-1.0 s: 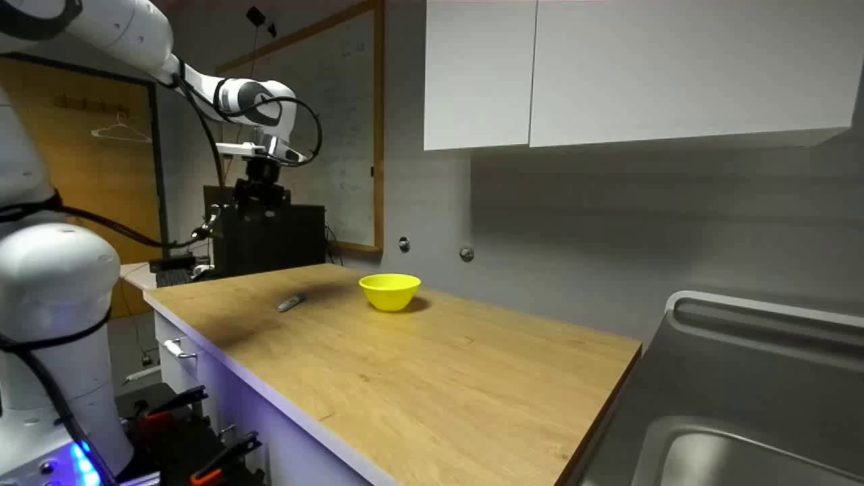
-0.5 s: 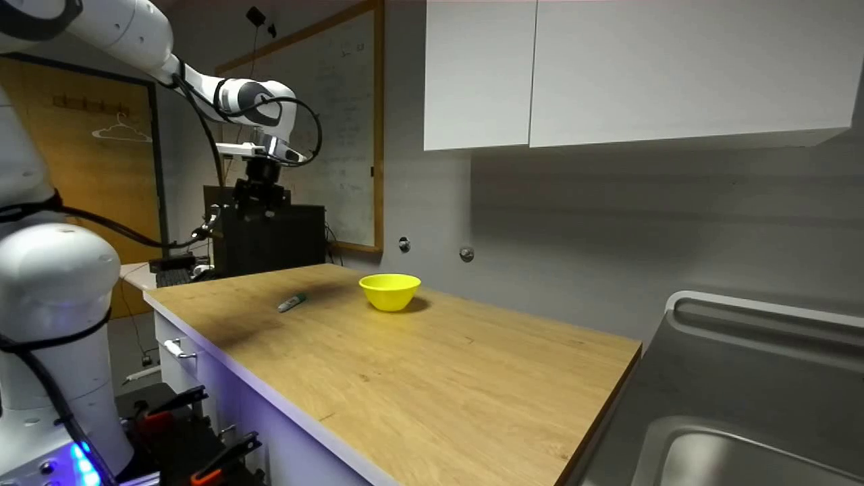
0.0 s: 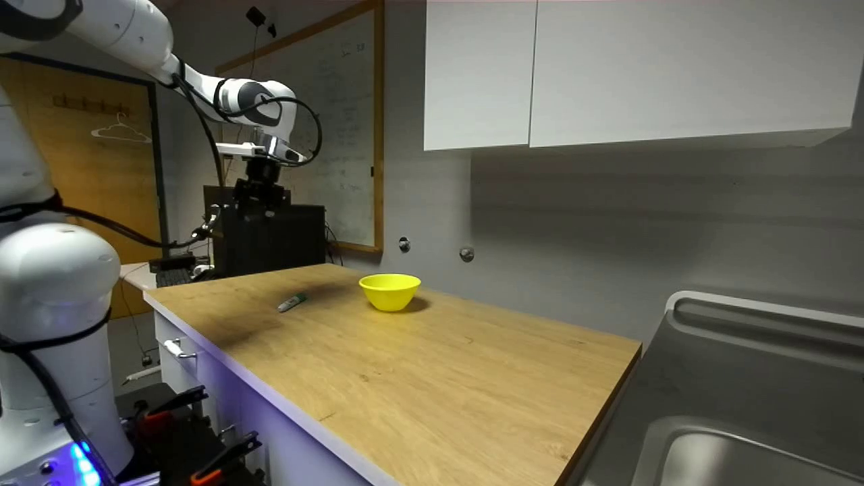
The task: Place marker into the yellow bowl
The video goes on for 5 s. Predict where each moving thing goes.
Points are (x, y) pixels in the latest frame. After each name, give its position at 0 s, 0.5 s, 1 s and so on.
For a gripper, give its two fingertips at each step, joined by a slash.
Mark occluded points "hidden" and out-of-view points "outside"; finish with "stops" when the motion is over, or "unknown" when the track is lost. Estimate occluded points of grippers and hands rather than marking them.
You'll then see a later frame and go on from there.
grey marker with green cap: (292, 302) (292, 302) (292, 302) (292, 302) (292, 302) (292, 302) (292, 302) (292, 302) (292, 300) (298, 278) (304, 257)
gripper: (265, 222)/(242, 217) (267, 226)/(243, 221) (278, 255)/(254, 250) (292, 281)/(268, 275) (295, 294)/(271, 288) (298, 298)/(273, 292) (300, 301)/(275, 295) (299, 304)/(283, 301) (296, 301)/(291, 300) (296, 291)/(291, 290) (303, 259)/(298, 258)

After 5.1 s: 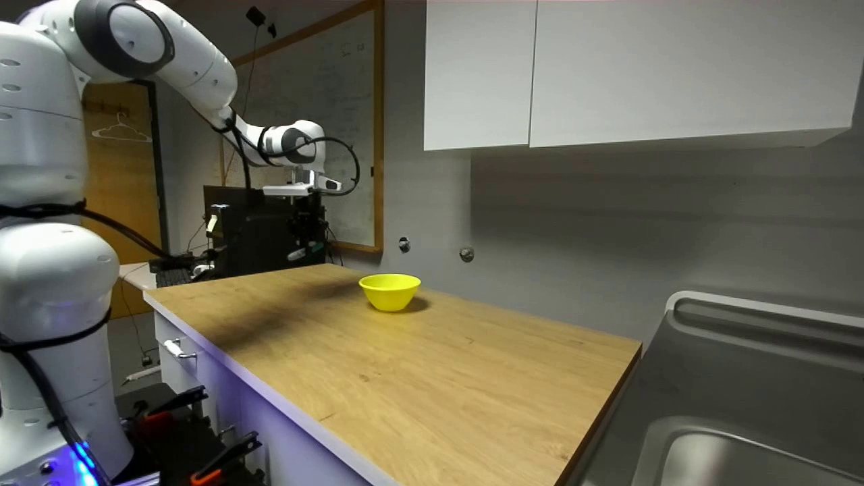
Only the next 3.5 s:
grey marker with green cap: (305, 251) (339, 236) (371, 229) (395, 239) (403, 261) (404, 275) hidden (401, 285)
gripper: (308, 251)/(304, 250) (341, 230)/(337, 230) (375, 226)/(370, 226) (397, 238)/(393, 238) (411, 259)/(407, 258) (407, 281)/(403, 280) (400, 283)/(388, 277) (388, 269)/(370, 258)

